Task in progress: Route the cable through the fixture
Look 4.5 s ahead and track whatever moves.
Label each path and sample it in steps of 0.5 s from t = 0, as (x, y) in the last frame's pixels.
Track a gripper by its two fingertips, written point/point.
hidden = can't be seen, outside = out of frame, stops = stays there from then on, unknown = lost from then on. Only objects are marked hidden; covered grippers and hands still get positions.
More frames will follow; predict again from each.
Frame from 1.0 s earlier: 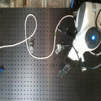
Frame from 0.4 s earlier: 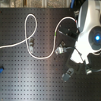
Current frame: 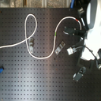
robot's right gripper: (83, 42)/(83, 41) (81, 40)/(81, 39) (79, 40)/(79, 39) (77, 40)/(78, 39) (77, 40)/(78, 39) (77, 40)/(77, 39) (77, 40)/(77, 39) (76, 41)/(77, 40) (76, 41)/(77, 40) (78, 39)/(78, 38)

